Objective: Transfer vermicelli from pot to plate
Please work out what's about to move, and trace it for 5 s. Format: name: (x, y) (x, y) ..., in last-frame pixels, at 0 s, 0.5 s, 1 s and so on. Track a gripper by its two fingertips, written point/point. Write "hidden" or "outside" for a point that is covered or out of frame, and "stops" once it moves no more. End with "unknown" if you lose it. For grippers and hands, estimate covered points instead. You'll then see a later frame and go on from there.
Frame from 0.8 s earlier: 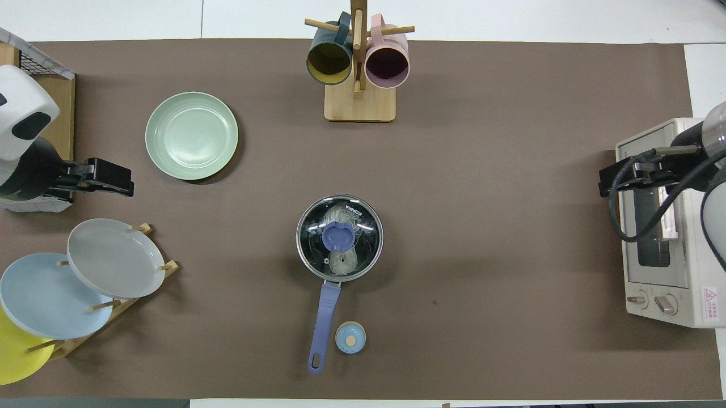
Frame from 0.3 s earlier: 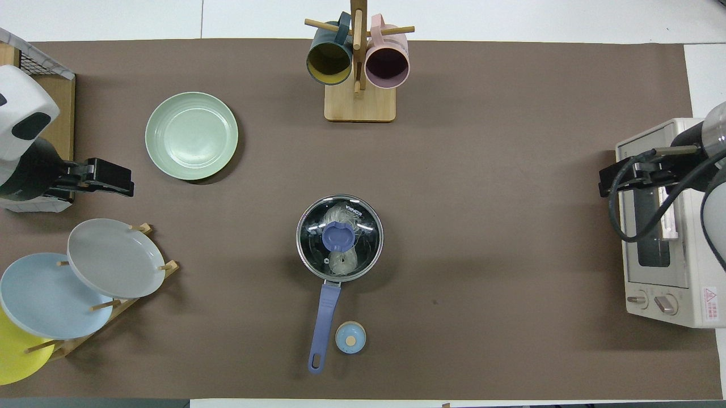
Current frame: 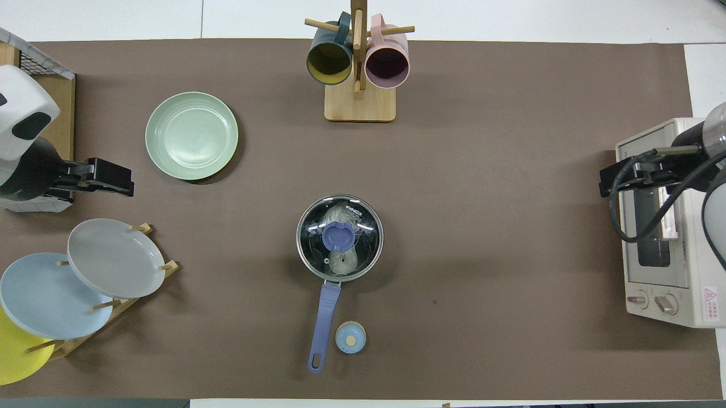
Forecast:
glass lid with blue knob: (339, 237) (339, 237) (339, 237) (339, 237) hidden hidden hidden hidden hidden (463, 178) (479, 189)
robot's left gripper: (126, 188)/(65, 191) (126, 188)/(65, 191) (126, 188)/(65, 191) (126, 188)/(65, 191) (126, 188)/(65, 191) (126, 188)/(65, 191) (126, 188)/(65, 191) (126, 188)/(65, 191) (127, 188)/(66, 191) (139, 186)/(78, 189) (321, 215)/(272, 219)
robot's right gripper: (665, 187)/(603, 190) (628, 188)/(567, 194) (432, 204)/(378, 203) (378, 220)/(329, 216) (361, 226)/(313, 222) (355, 236)/(309, 233) (355, 240)/(317, 238) (355, 240)/(323, 238) (366, 226)/(334, 225) (452, 178)/(418, 183) (502, 181)/(471, 187)

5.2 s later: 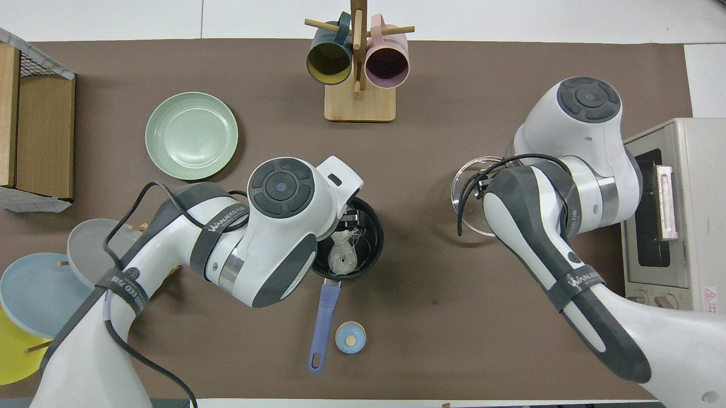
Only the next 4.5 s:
glass lid with blue knob: (491, 197) (497, 207) stops
white vermicelli bundle: (341, 237) (341, 237) (341, 237) (338, 235) (292, 211) (179, 145) (179, 131) stops
robot's left gripper: (346, 223)/(302, 226) (357, 230)/(315, 231) (356, 234)/(318, 235) (340, 229)/(330, 229) (270, 184)/(261, 186) (162, 120)/(153, 123) (175, 119)/(168, 121) (183, 119)/(165, 120) (131, 113)/(78, 118) (104, 172)/(41, 180)
robot's right gripper: (513, 190)/(484, 196) (518, 201)/(490, 208) (523, 204)/(490, 213) (544, 192)/(502, 203) (648, 180)/(590, 188) (671, 189)/(611, 194) (681, 190)/(619, 194) stops

